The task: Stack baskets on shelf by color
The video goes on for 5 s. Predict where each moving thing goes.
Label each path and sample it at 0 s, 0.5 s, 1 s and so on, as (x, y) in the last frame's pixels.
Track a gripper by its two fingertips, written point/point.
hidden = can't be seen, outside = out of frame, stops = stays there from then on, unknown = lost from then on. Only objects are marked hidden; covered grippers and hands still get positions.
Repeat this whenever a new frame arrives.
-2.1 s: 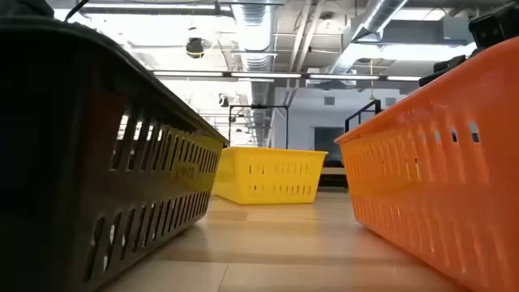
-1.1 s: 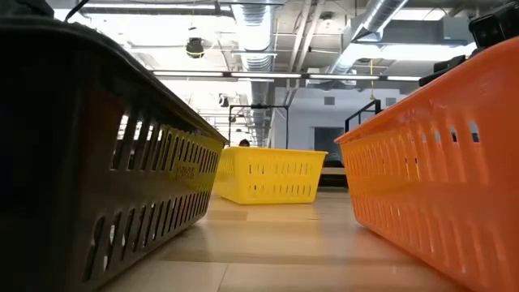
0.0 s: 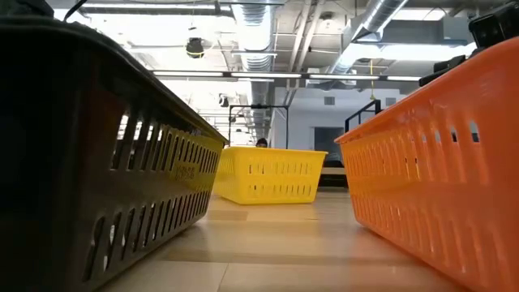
robot's left gripper: (148, 75)/(148, 75) (148, 75)/(148, 75) (149, 71)/(149, 71) (149, 71)/(149, 71) (149, 72)/(149, 72) outside outside (159, 14)/(164, 4) (159, 15)/(164, 4) (159, 18)/(164, 7) (158, 21)/(163, 10)
robot's right gripper: (421, 85)/(418, 86) (421, 85)/(418, 86) (417, 66)/(415, 67) outside outside outside outside (431, 42)/(442, 44) (434, 74)/(447, 76) (430, 130)/(443, 132) (414, 152)/(426, 154)

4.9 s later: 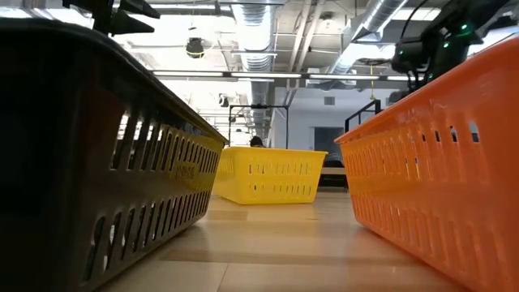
small yellow basket: hidden hidden hidden hidden hidden hidden (378, 22) (325, 16) (315, 65) (312, 74) (304, 102)
robot's left gripper: (158, 21)/(163, 10) (158, 21)/(163, 10) (158, 21)/(163, 10) (158, 21)/(163, 10) (157, 25)/(162, 14) (157, 25)/(162, 14) (157, 25)/(162, 14) (157, 25)/(162, 14) (157, 25)/(162, 14) (157, 26)/(162, 14) (154, 33)/(160, 21)
robot's right gripper: (415, 146)/(427, 149) (417, 159)/(430, 160) (427, 154)/(446, 155) (421, 173)/(442, 173) (432, 179)/(433, 179) (424, 121)/(425, 121) (384, 12)/(385, 13) (319, 41)/(319, 41) (330, 101)/(331, 101) (328, 73)/(328, 73) (319, 107)/(319, 107)

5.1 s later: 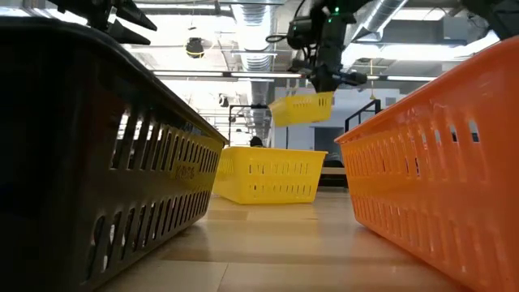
small yellow basket: (302, 109) (302, 123) (303, 132) (296, 136) (279, 132) (295, 141) (311, 149) (320, 152) (324, 152) (323, 152) (316, 144)
robot's right gripper: (318, 111)/(318, 112) (319, 125)/(319, 126) (319, 138)/(319, 139) (299, 128)/(299, 129) (296, 136)/(296, 137) (312, 156)/(313, 156) (336, 158)/(336, 158) (342, 159)/(343, 159) (348, 159)/(348, 159) (343, 160)/(353, 160) (320, 139)/(334, 141)

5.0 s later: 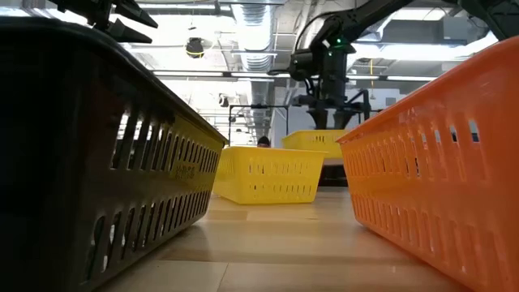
small yellow basket: (316, 144) (314, 143) (313, 147) (306, 149) (299, 151) (292, 152) (280, 152) (272, 152) stops
wooden shelf with black frame: (276, 152) (274, 152) (275, 154) (268, 157) stops
robot's right gripper: (320, 139)/(334, 141) (317, 138)/(331, 140) (318, 144)/(332, 145) (306, 143)/(322, 146) (307, 153)/(323, 156) (291, 146)/(307, 152) (275, 137)/(289, 146) (268, 132)/(281, 141) (276, 115)/(289, 122) (273, 112)/(274, 112) (283, 140)/(283, 140)

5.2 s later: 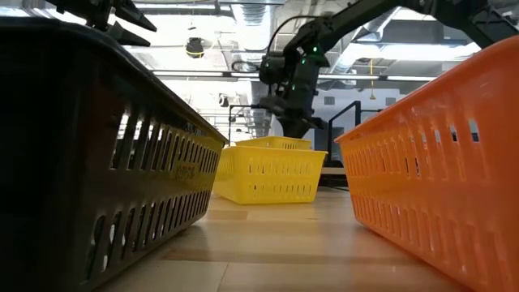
small yellow basket: (273, 152) (277, 152) (283, 152) (283, 152) (284, 152) (289, 152) (298, 152) (303, 152) stops
robot's left gripper: (153, 36)/(159, 24) (153, 36)/(159, 24) (153, 36)/(159, 24) (153, 37)/(159, 25) (153, 36)/(159, 24) (153, 36)/(159, 24) (153, 36)/(159, 24) (152, 39)/(158, 27) (155, 49)/(161, 37) stops
robot's right gripper: (285, 152)/(285, 152) (303, 154)/(303, 154) (293, 117)/(293, 117) (237, 106)/(237, 106) (235, 138)/(235, 138) (250, 143)/(250, 143) (263, 147)/(263, 147) (261, 63)/(261, 63) outside (287, 47)/(293, 52) (278, 114)/(287, 119)

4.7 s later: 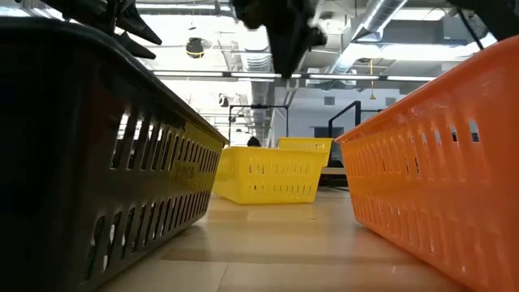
large yellow basket: (267, 174) (267, 174) (267, 174) (267, 174) (267, 174) (264, 174) (262, 174) (260, 174) (260, 174) (257, 172) (248, 164)
robot's right gripper: (281, 83)/(288, 88) (282, 111)/(290, 116) (306, 30)/(313, 40) outside/(389, 9) (411, 25)/(419, 38) (320, 78)/(339, 92) (273, 134)/(296, 148) (279, 118)/(299, 132) (285, 133)/(304, 144) (280, 159)/(300, 167) (290, 165)/(292, 166)

